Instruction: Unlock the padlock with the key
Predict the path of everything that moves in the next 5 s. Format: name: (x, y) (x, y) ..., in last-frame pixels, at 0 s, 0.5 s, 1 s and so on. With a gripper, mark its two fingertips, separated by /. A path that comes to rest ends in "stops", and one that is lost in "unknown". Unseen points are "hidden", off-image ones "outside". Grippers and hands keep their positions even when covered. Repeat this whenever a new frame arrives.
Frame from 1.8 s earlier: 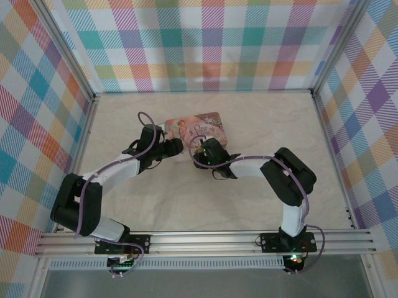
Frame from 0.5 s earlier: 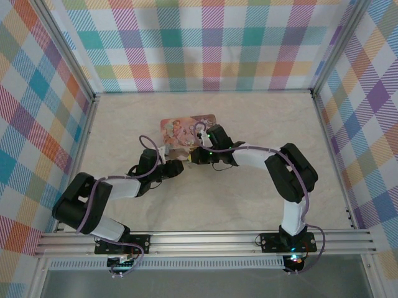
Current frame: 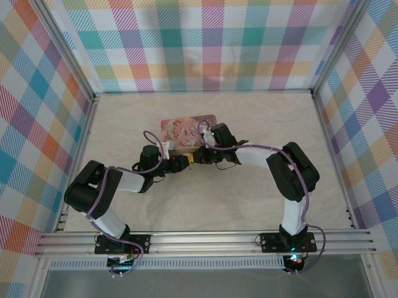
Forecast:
small silver key: (190, 166) (197, 164) (196, 162) hidden hidden hidden (201, 160) (197, 160) stops
robot's left gripper: (186, 160)/(190, 160) (193, 159)/(195, 159) (191, 160)/(196, 159) (188, 161)/(195, 162) (193, 158)/(201, 159) (199, 156)/(205, 156) (194, 155)/(199, 155) (191, 155)/(196, 155) (183, 158)/(188, 156) (187, 155)/(188, 155) (190, 157)/(190, 156)
robot's right gripper: (192, 160)/(193, 160) (195, 159)/(199, 159) (197, 159)/(202, 159) (206, 121)/(219, 121) (207, 116)/(218, 118) (206, 119)/(215, 120) (205, 122)/(214, 123) (205, 123)/(214, 125) (204, 125)/(212, 127) (205, 126)/(213, 127) (209, 147)/(217, 146)

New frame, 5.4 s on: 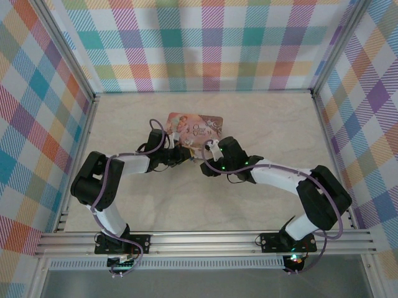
robot's left gripper: (191, 156)/(192, 155) (191, 156)/(192, 156) (191, 155)/(192, 155) (191, 155)/(192, 155) (190, 156)/(191, 155) (189, 156)/(190, 155) (183, 161)/(188, 157) (170, 159)/(175, 155) (152, 151)/(161, 145) (150, 135)/(158, 129) (160, 134)/(166, 128)
robot's right gripper: (202, 166)/(209, 162) (193, 165)/(201, 160) (191, 164)/(197, 159) (192, 162)/(196, 159) (190, 164)/(195, 159) (191, 161)/(191, 160) (189, 165)/(189, 165) stops

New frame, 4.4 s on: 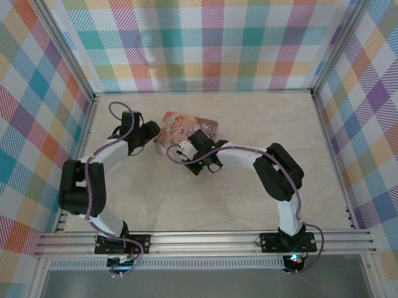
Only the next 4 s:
robot's left gripper: (147, 135)/(156, 128) (160, 134)/(166, 128) (161, 134)/(166, 128) (165, 135)/(170, 130) (152, 139)/(160, 132) (147, 156)/(155, 149) (147, 159)/(156, 152) (138, 151)/(155, 140) (121, 150)/(143, 144)
robot's right gripper: (188, 166)/(188, 166) (186, 166)/(186, 165) (187, 166)/(187, 166) (179, 163)/(179, 162) (191, 171)/(191, 170) (193, 189)/(193, 189) (192, 199)/(195, 192) (203, 164)/(220, 150) (255, 149)/(278, 147)

